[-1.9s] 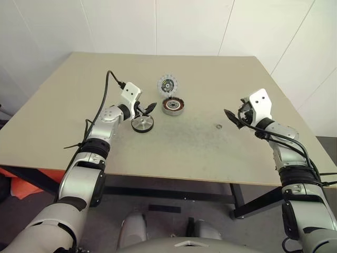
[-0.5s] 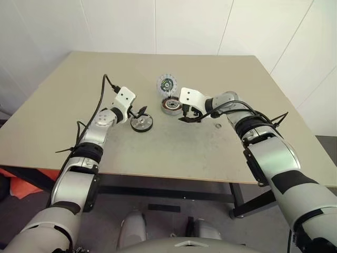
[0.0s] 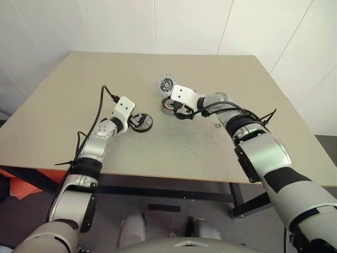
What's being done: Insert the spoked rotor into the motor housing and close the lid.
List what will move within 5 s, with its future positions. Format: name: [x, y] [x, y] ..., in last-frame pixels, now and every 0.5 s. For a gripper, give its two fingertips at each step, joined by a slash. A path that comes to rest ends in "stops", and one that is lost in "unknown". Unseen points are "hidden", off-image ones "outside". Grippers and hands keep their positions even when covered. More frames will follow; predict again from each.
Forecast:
left gripper: [132, 117]/[146, 115] [133, 119]/[147, 117] [132, 120]/[146, 118] [132, 120]/[146, 118] [132, 120]/[146, 118] [141, 97]/[155, 97] [169, 99]/[173, 106] [174, 102]/[174, 110] [175, 101]/[174, 112] stops
right gripper: [173, 112]/[178, 102] [171, 111]/[175, 102] [170, 112]/[174, 103] [171, 110]/[176, 102] [169, 111]/[174, 103] [205, 69]/[217, 60] [264, 43]/[286, 33] [284, 34]/[308, 24] [280, 37]/[303, 27] [274, 46]/[297, 36] [272, 52]/[294, 43]

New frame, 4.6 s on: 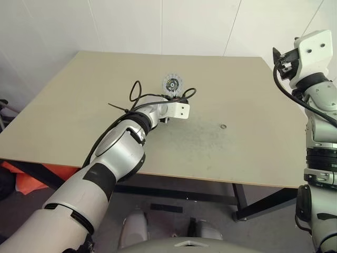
motor housing with copper windings: [177, 106] [178, 106] [178, 106] [179, 106] [178, 106] [178, 106] [174, 103] [176, 102] [178, 103] [192, 101] [204, 107]
round gray motor lid: [173, 85] [173, 85] [173, 85] [173, 85] [173, 84] [173, 84] [162, 91] [168, 97] [171, 96] [183, 93] [196, 94]
left gripper: [174, 102]/[173, 113] [176, 102]/[176, 113] [178, 102]/[178, 113] [178, 101]/[178, 112] [176, 101]/[177, 110] [177, 101]/[179, 109] [174, 100]/[177, 108] [175, 101]/[178, 108] [178, 102]/[181, 109] [190, 103]/[192, 110] [201, 107]/[201, 114]
right gripper: [273, 47]/[296, 37] [271, 53]/[293, 44] [269, 58]/[290, 50] [269, 64]/[290, 55] [268, 67]/[289, 60] [267, 71]/[288, 64] [272, 71]/[293, 65] [274, 72]/[294, 65] [274, 71]/[294, 65] [270, 72]/[290, 65] [269, 72]/[289, 65]

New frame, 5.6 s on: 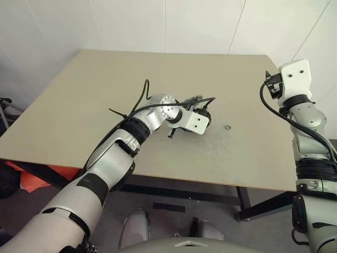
motor housing with copper windings: [199, 118] [197, 125] [198, 122] [201, 115] [204, 123] [201, 123] [198, 123] [197, 126] [196, 126] [193, 126] [190, 126]
round gray motor lid: [191, 102] [189, 109] [191, 107] [194, 98] [201, 104] [197, 105] [196, 105] [198, 104] [197, 105] [195, 105] [191, 105]
small metal ring: [227, 127] [227, 127] [227, 127] [227, 127] [227, 127] [227, 127] [227, 127] [227, 127] [226, 127] [223, 127] [219, 126]
left gripper: [196, 115]/[193, 122] [195, 122]/[191, 129] [196, 120]/[193, 127] [199, 113]/[195, 120] [201, 118]/[197, 125] [199, 119]/[196, 126] [199, 119]/[193, 128] [204, 115]/[194, 129] [185, 94]/[190, 104] [150, 95]/[156, 104] [149, 116]/[154, 124]
right gripper: [266, 71]/[286, 64] [267, 72]/[287, 65] [267, 72]/[287, 65] [267, 72]/[287, 65] [267, 77]/[286, 70] [269, 79]/[289, 72] [271, 80]/[291, 74] [273, 79]/[292, 74] [261, 95]/[282, 92] [236, 121]/[255, 117] [221, 122]/[236, 116]

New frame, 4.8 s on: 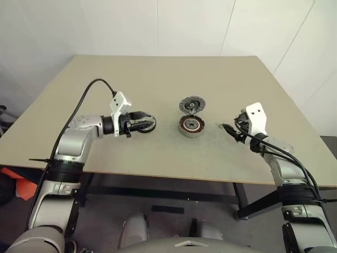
left gripper: [148, 114]/[154, 123] [149, 119]/[154, 126] [150, 115]/[156, 122] [150, 114]/[157, 121] [150, 115]/[157, 122] [146, 116]/[153, 123] [142, 116]/[148, 124] stops
right gripper: [222, 124]/[238, 118] [218, 120]/[232, 114] [212, 123]/[223, 119] [212, 125]/[219, 123] [215, 126]/[220, 124] [201, 122]/[205, 120] [182, 116]/[185, 114] [183, 119]/[186, 117] [184, 122]/[187, 120] stops

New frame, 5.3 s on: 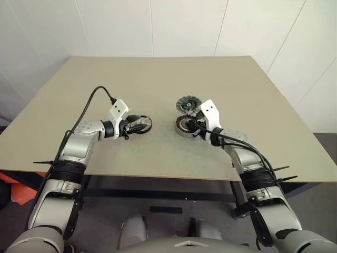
left gripper: [141, 117]/[147, 125] [141, 117]/[147, 125] [141, 117]/[146, 125] [140, 118]/[146, 126] [139, 119]/[145, 126] [137, 119]/[143, 126] [133, 120]/[140, 127] [130, 124]/[137, 131] [136, 126]/[141, 129] [142, 127]/[146, 129] [143, 128]/[146, 130]
right gripper: [185, 124]/[189, 122] [186, 124]/[189, 122] [186, 124]/[189, 122] [187, 119]/[190, 117] [186, 118]/[189, 115] [185, 118]/[188, 116] [186, 116]/[189, 114] [186, 123]/[189, 121] [190, 112]/[193, 110] [193, 106]/[197, 103] [195, 105]/[199, 103]

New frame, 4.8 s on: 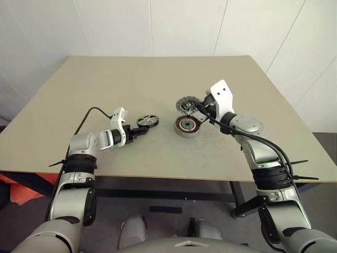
round gray motor lid: [189, 105] [189, 105] [191, 105] [190, 105] [190, 105] [190, 105] [191, 105] stops
spoked rotor: [148, 122] [146, 122] [148, 122] [150, 122] [159, 125] [183, 125] [187, 123] [190, 121] [192, 123] stops
left gripper: [146, 127]/[149, 130] [139, 129]/[142, 131] [148, 122]/[152, 124] [147, 120]/[150, 122] [154, 122]/[157, 124] [177, 122]/[179, 124] [182, 119]/[184, 122] [185, 119]/[187, 121] [188, 115]/[190, 119] [158, 121]/[162, 122] [161, 123]/[164, 125]
right gripper: [195, 105]/[199, 103] [195, 104]/[199, 102] [195, 104]/[199, 102] [195, 105]/[199, 103] [214, 101]/[218, 98] [228, 103]/[232, 100] [229, 104]/[233, 102] [229, 106]/[233, 103] [228, 106]/[232, 103] [209, 113]/[213, 111] [194, 113]/[197, 111]

